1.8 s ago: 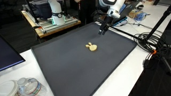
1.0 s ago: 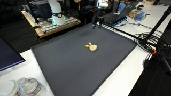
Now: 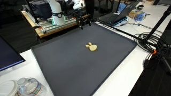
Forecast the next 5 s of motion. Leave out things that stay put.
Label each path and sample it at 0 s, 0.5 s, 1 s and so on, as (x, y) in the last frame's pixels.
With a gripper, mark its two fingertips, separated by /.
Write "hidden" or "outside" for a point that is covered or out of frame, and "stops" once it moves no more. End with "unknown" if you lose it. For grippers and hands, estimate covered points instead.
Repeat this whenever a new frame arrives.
gripper: (83, 29)/(90, 26) (84, 29)/(91, 25) (83, 28)/(91, 24) (74, 26)/(83, 21) (66, 26)/(76, 20) (69, 32)/(79, 25) (73, 41)/(82, 33) (85, 41)/(90, 32) (92, 43)/(93, 34) (100, 45)/(97, 37) (107, 41)/(104, 35)

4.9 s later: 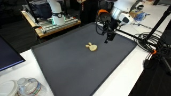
gripper: (105, 43)/(102, 36) (110, 40)/(110, 35) (106, 41)/(110, 38) (99, 46)/(103, 43) (95, 51)/(98, 46) (95, 51)/(96, 45) (96, 50)/(96, 44) (94, 50)/(94, 44) (95, 50)/(93, 44) (95, 50)/(93, 44) (96, 51)/(94, 45)

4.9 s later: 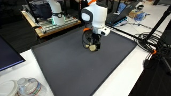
gripper: (96, 50)/(94, 44) (96, 51)/(94, 46) (95, 50)/(94, 47) (95, 49)/(94, 48) (95, 49)/(94, 48) (95, 49)/(94, 48) (95, 49)/(94, 47) (97, 48)/(96, 42) (96, 43)/(97, 39) (99, 40)/(99, 37) (101, 43)/(101, 39)

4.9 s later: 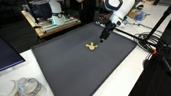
gripper: (101, 42)/(100, 38) (103, 44)/(102, 41) (104, 41)/(105, 40) (104, 36)/(107, 36) (101, 30)/(105, 30) (94, 27)/(100, 27) (82, 27)/(90, 25) (79, 26)/(87, 22) (70, 25)/(79, 18) (72, 28)/(81, 21) (79, 38)/(86, 30)

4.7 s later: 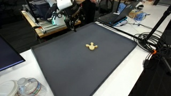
gripper: (75, 31)/(83, 24) (80, 39)/(87, 31) (87, 42)/(92, 34) (96, 43)/(98, 35) (103, 42)/(103, 35) (105, 41)/(107, 36) (105, 39)/(109, 36) (100, 39)/(106, 37) (91, 41)/(98, 39) (86, 44)/(93, 41) (86, 45)/(93, 41)

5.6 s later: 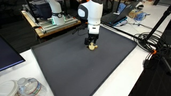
gripper: (88, 47)/(94, 44) (89, 49)/(95, 45) (88, 50)/(95, 46) (90, 49)/(94, 47) (92, 48)/(93, 48) (92, 48)/(93, 48) (92, 48)/(93, 48) (92, 48)/(93, 47) (90, 47)/(94, 44) (89, 44)/(94, 40) (91, 40)/(96, 36)

